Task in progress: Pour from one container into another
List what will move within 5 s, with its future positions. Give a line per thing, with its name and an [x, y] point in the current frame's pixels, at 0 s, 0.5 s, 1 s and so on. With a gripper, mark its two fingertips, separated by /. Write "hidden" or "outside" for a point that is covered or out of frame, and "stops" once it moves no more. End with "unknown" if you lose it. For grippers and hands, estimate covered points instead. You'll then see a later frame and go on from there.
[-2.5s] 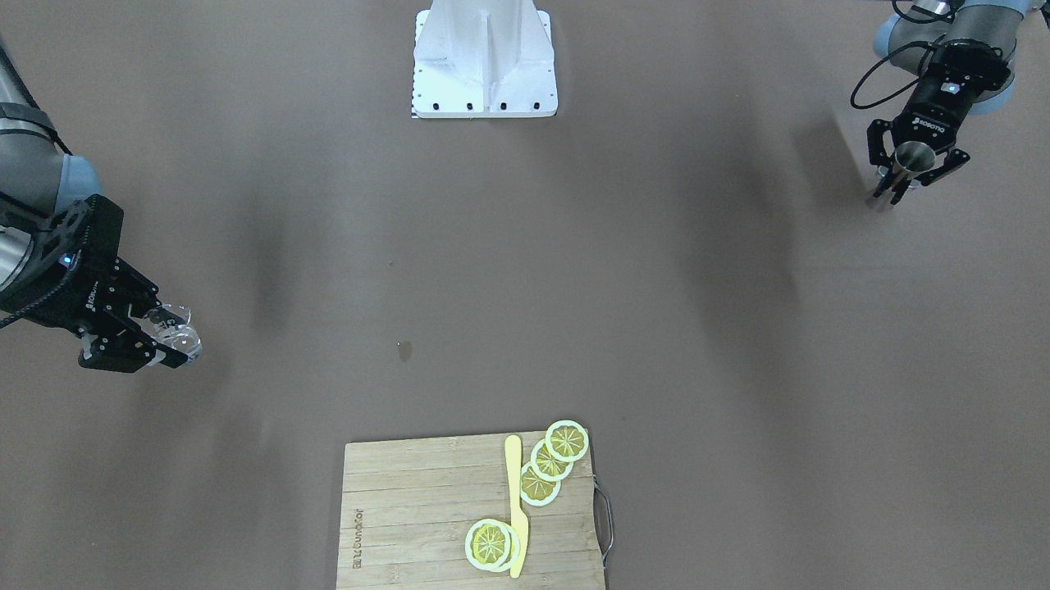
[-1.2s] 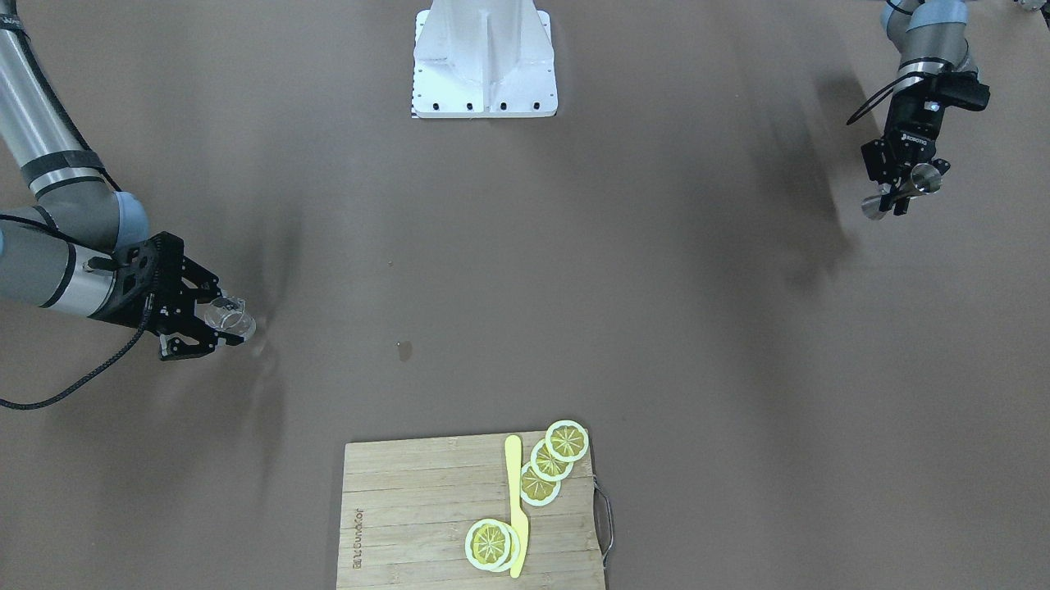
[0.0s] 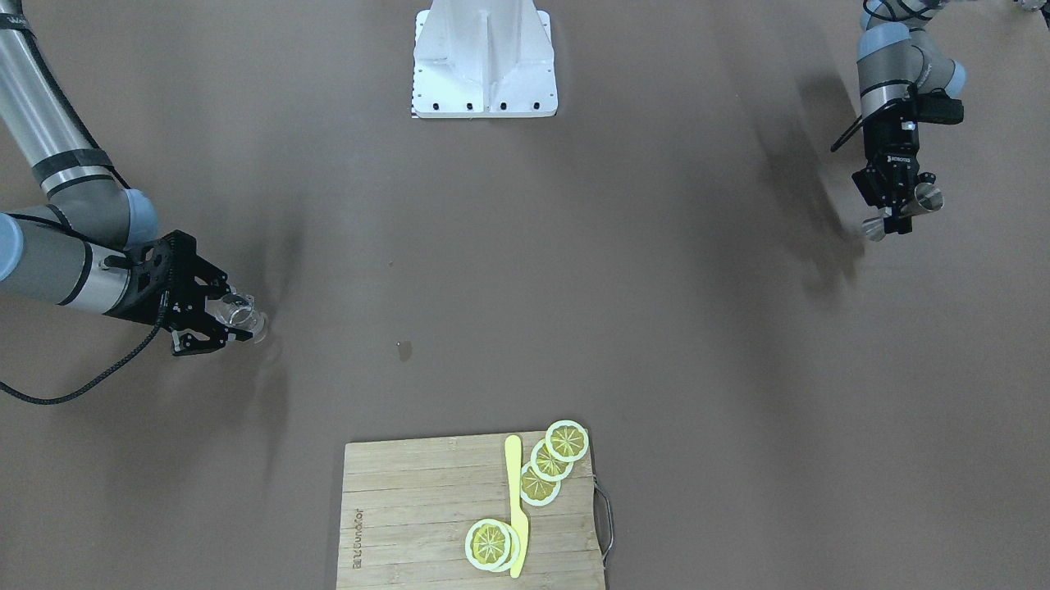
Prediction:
steel jigger: [906, 211] [899, 215] [892, 219] [887, 223] [882, 225] stops
robot's left gripper: [904, 235]/[893, 234] [904, 239]/[893, 240] [898, 244]/[886, 245] [892, 245]/[880, 246] [890, 246]/[876, 247] [894, 244]/[868, 246] [905, 233]/[853, 237] [923, 221]/[869, 223] [927, 212]/[874, 213] [932, 209]/[878, 209] [952, 216]/[889, 210]
robot's right gripper: [263, 296]/[264, 325] [269, 298]/[270, 326] [269, 289]/[269, 337] [269, 284]/[269, 338] [264, 280]/[260, 336] [228, 312]/[191, 376] [113, 356]/[29, 417] outside outside outside outside

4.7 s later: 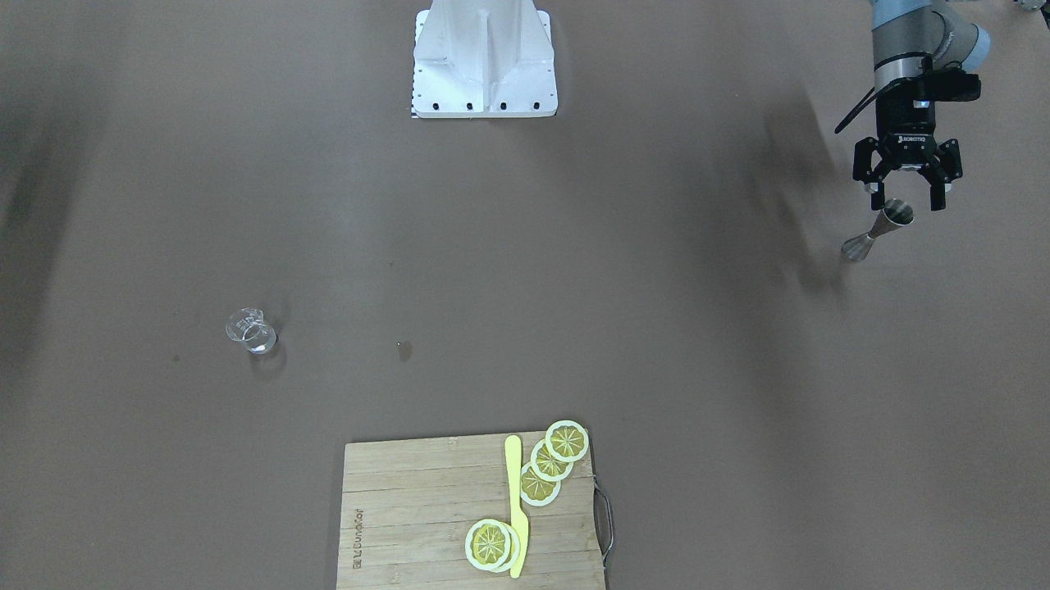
robot's left gripper: [937, 212]/[880, 212] [959, 218]/[894, 207] [975, 237]/[915, 223] [1032, 240]/[977, 240] outside/[1013, 254] outside outside outside outside outside outside

